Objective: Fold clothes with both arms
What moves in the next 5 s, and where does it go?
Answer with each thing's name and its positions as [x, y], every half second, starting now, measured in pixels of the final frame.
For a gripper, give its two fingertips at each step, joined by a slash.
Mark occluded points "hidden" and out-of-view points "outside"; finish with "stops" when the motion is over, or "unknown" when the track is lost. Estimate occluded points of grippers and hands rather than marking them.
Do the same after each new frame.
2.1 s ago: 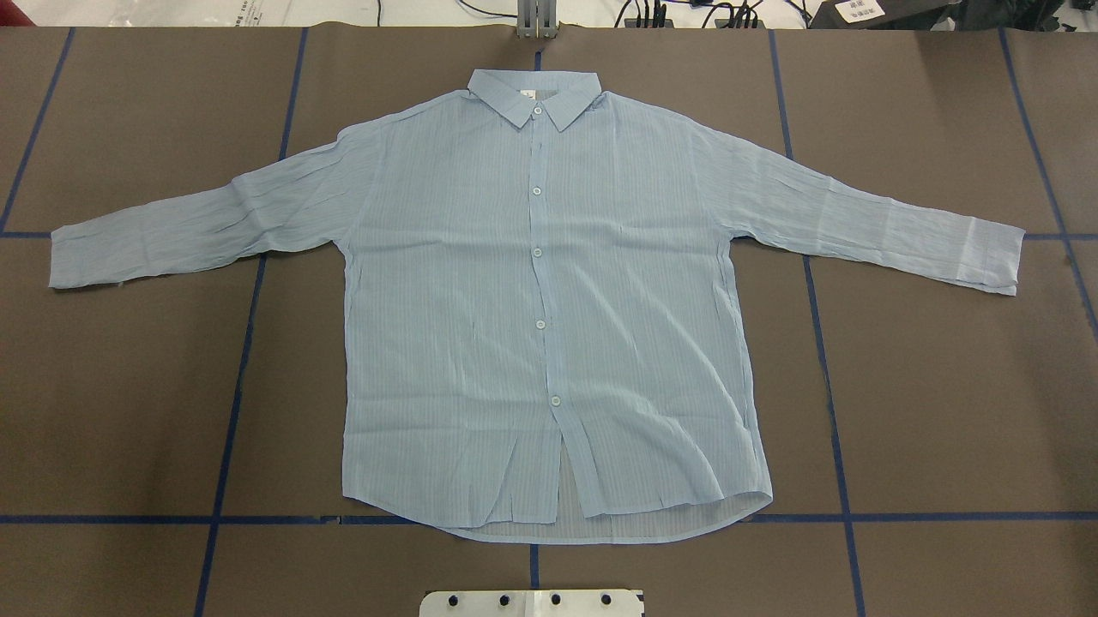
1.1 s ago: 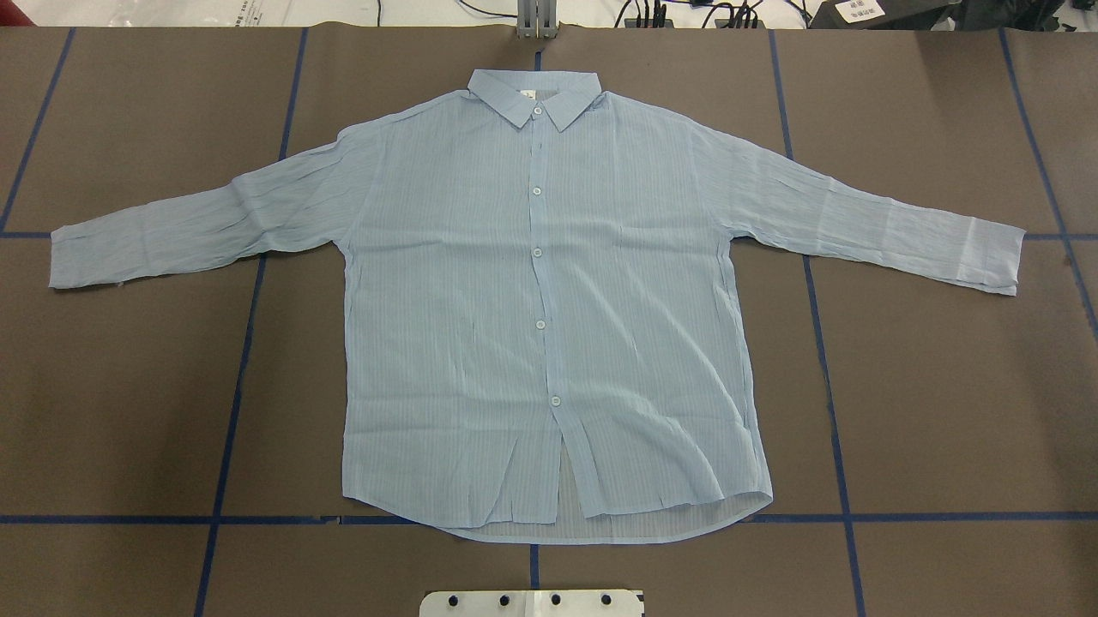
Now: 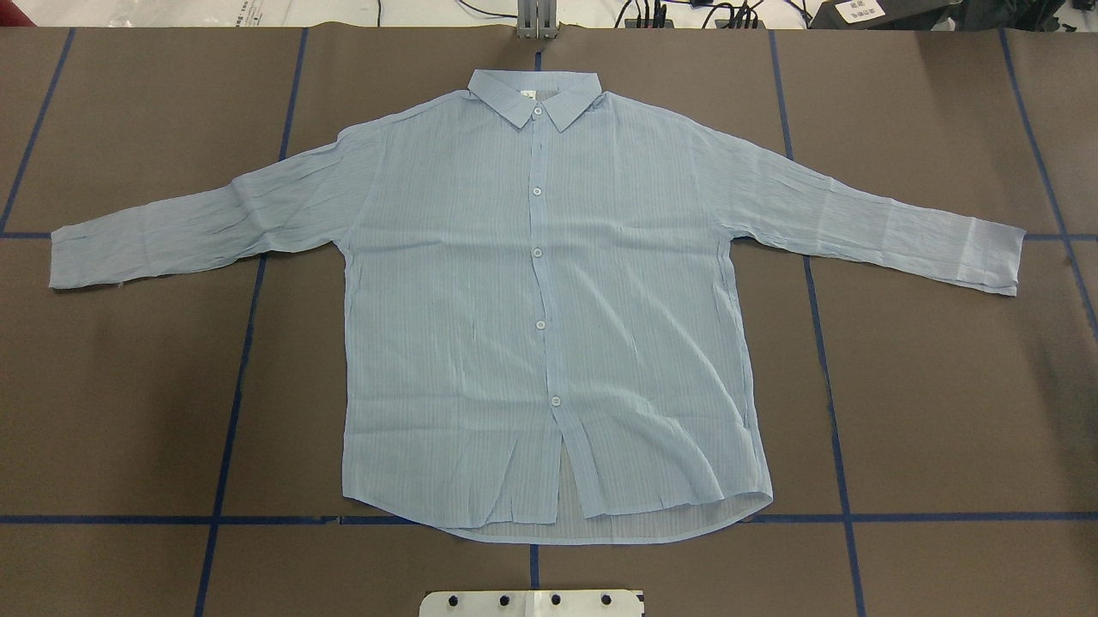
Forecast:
light blue shirt: [544, 295] [544, 295] [544, 295] [544, 295] [544, 295] [545, 295] [546, 295] [539, 296] [525, 298] [512, 303] [508, 305]
robot's right gripper: outside [1010, 252]/[1063, 250] [995, 268]/[1048, 268] [990, 282]/[1036, 281] [986, 284]/[1022, 283] [993, 285]/[1011, 285] [1005, 271]/[1007, 271] [968, 221]/[970, 221] [787, 156]/[789, 156] [574, 166]/[576, 166] [475, 190]/[477, 190]

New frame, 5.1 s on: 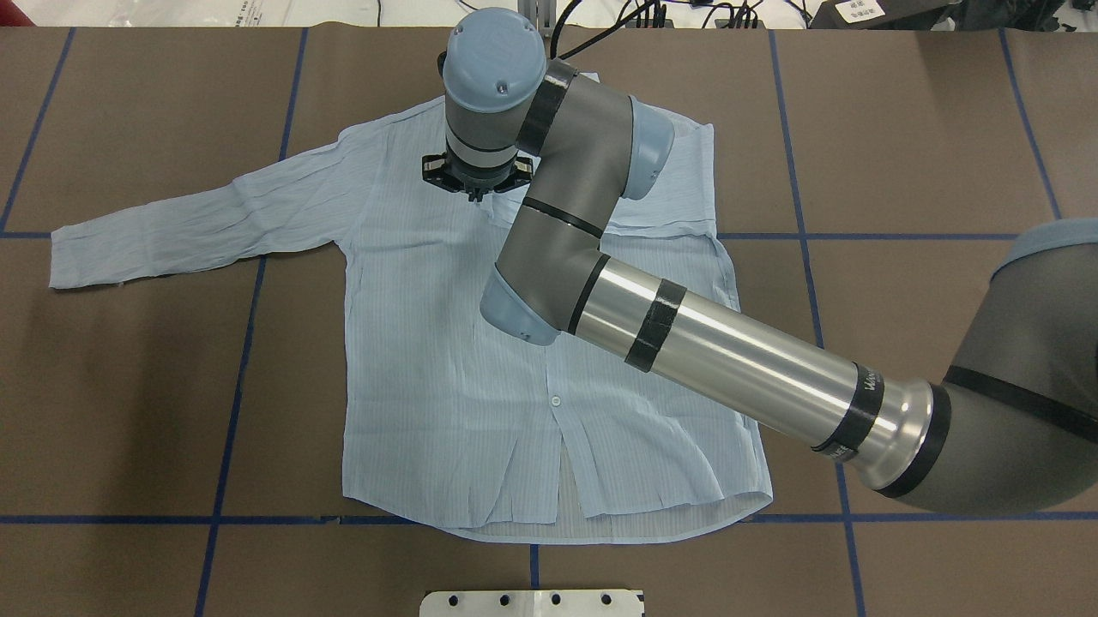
robot's left gripper: outside outside outside outside [19, 269]/[72, 257] [25, 284]/[69, 274] [38, 281]/[70, 274] [43, 283]/[71, 277] [43, 286]/[70, 280] [52, 285]/[66, 282] [66, 279]/[67, 278]
robot's right gripper: [473, 196]/[475, 196] [415, 216]/[431, 215] [349, 224]/[414, 220] [431, 222]/[501, 220] [617, 210]/[688, 202] [676, 215]/[747, 205] [683, 219]/[754, 209] [688, 223]/[759, 212] [689, 223]/[760, 213] [690, 224]/[761, 214] [698, 225]/[770, 215]

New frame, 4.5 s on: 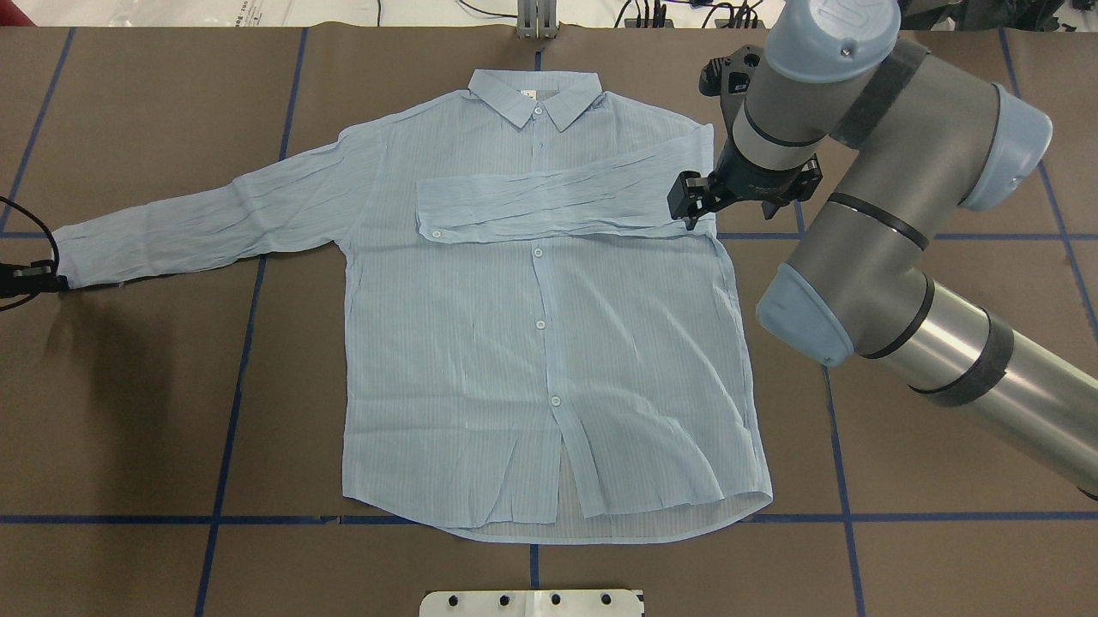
light blue shirt: [508, 305] [511, 305] [517, 305] [529, 307] [541, 310] stops
robot's left gripper: [53, 285]/[65, 282] [68, 277]/[68, 277] [129, 214]/[130, 214] [251, 119]/[252, 119] [420, 76]/[421, 76] [512, 83]/[512, 82] [589, 170]/[590, 169] [608, 238]/[647, 196] [524, 273]/[579, 236] [414, 307]/[484, 284] [394, 316]/[469, 296]
robot's right gripper: [690, 224]/[762, 214] [701, 226]/[772, 215] [767, 220]/[839, 208] [848, 215]/[920, 199] [904, 219]/[974, 203] [923, 230]/[992, 215] [922, 229]/[990, 214] [910, 219]/[978, 205] [866, 238]/[935, 232] [787, 332]/[854, 331] [737, 431]/[804, 432]

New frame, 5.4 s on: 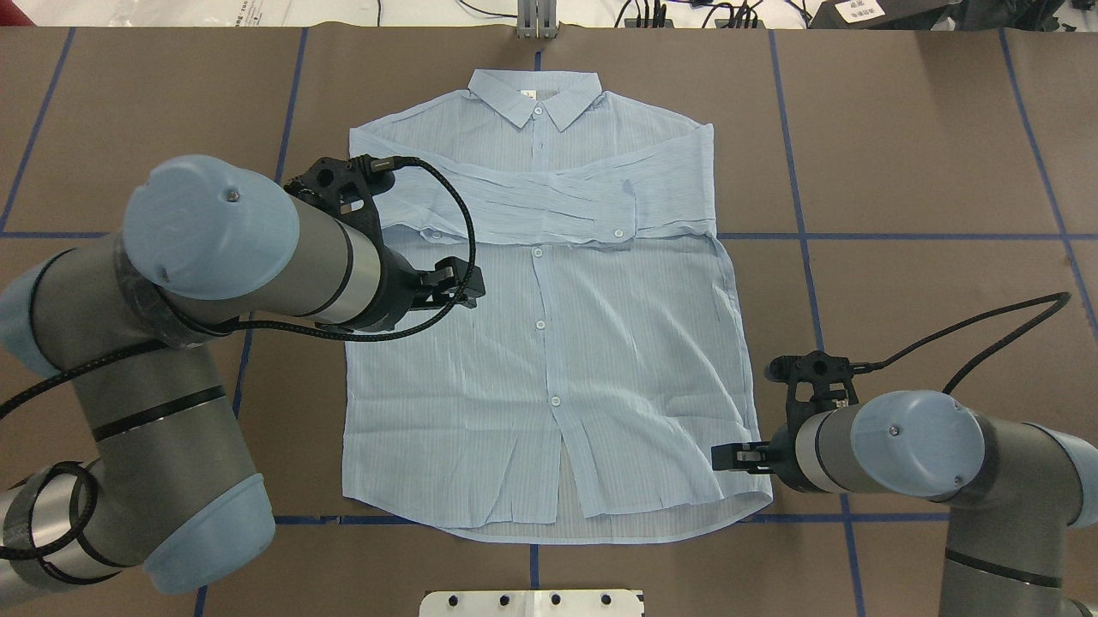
robot's left gripper: [394, 318]/[469, 298] [396, 318]/[470, 299] [396, 319]/[471, 299] [396, 319]/[470, 299] [394, 319]/[469, 299] [382, 326]/[456, 307] [327, 397]/[399, 380] [318, 475]/[384, 457] [334, 506]/[401, 487] [328, 486]/[390, 468] [325, 480]/[384, 464]
robot's right gripper: [724, 461]/[791, 461] [712, 473]/[778, 472] [723, 476]/[786, 476] [729, 481]/[786, 481] [750, 484]/[762, 484] [756, 476]/[757, 476] [751, 459]/[752, 459] [751, 453]/[752, 453] stops

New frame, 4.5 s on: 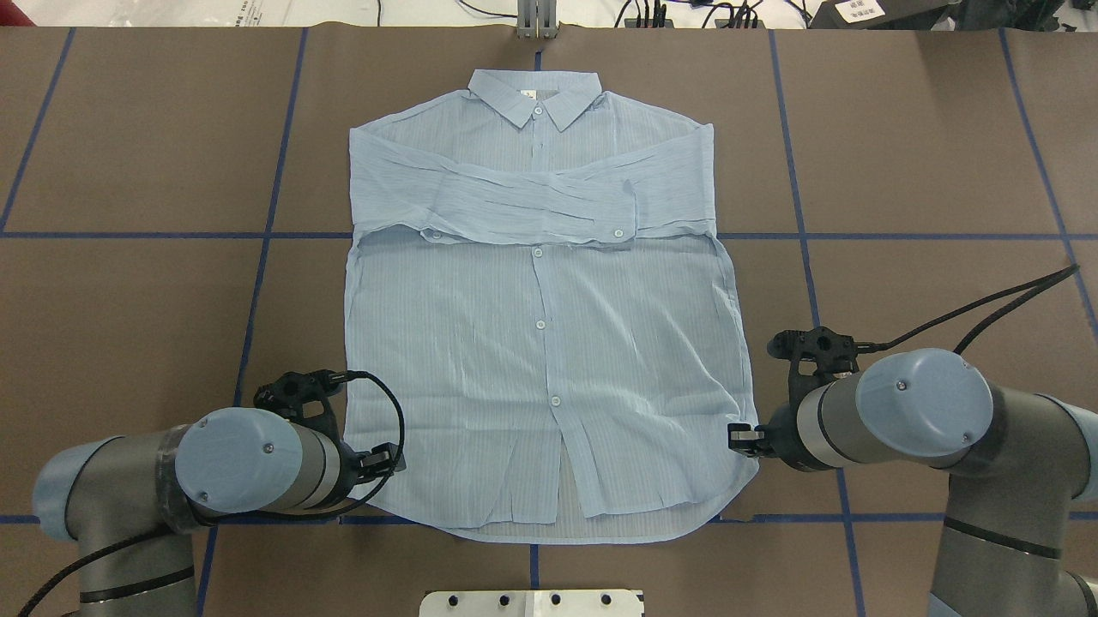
light blue shirt: [544, 314] [544, 314] [544, 314] [542, 313] [541, 307] [542, 298] [539, 272] [539, 254] [533, 218] [530, 189] [531, 182]
robot's left gripper: [327, 485]/[388, 467] [325, 480]/[384, 464] [343, 477]/[373, 468] [357, 474]/[362, 473] [365, 469]/[365, 469] [359, 438]/[359, 438] [350, 421]/[351, 421] [338, 382]/[338, 382] [324, 246]/[325, 246] [337, 124]/[338, 124] [353, 97]/[354, 97]
robot's right gripper: [750, 449]/[751, 449] [752, 447]/[753, 447] [752, 446]/[753, 446] [753, 445]/[754, 445] [755, 440]/[756, 440] [765, 397]/[765, 397] [780, 365]/[781, 365] [770, 328]/[771, 328] [737, 237]/[738, 237] [718, 132]/[719, 132] [719, 120]/[719, 120]

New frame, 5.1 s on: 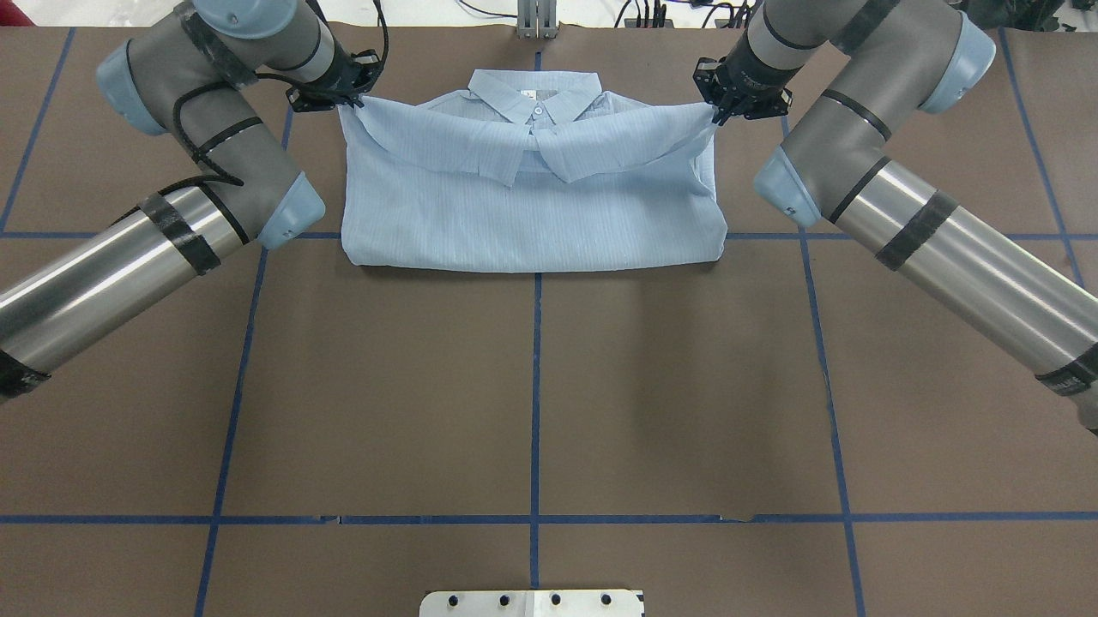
light blue shirt: [532, 182] [533, 184] [534, 185] [534, 185] [534, 185] [543, 197] [601, 267] [659, 338] [714, 405] stops
robot's left gripper: [356, 103]/[356, 103] [352, 130]/[376, 120] [316, 143]/[372, 118] [309, 142]/[368, 116] [307, 143]/[365, 117] [306, 143]/[364, 117] [292, 151]/[351, 125] [295, 166]/[354, 139] [301, 180]/[361, 155] [364, 253]/[425, 232] [440, 306]/[496, 285]
robot's right gripper: [717, 119]/[718, 119] [702, 112]/[716, 118] [671, 127]/[726, 147] [682, 190]/[739, 208] [689, 216]/[732, 228] [717, 242]/[718, 242] [799, 327]/[800, 327] [852, 469]/[853, 469] outside [754, 573]/[795, 568] [746, 442]/[814, 447]

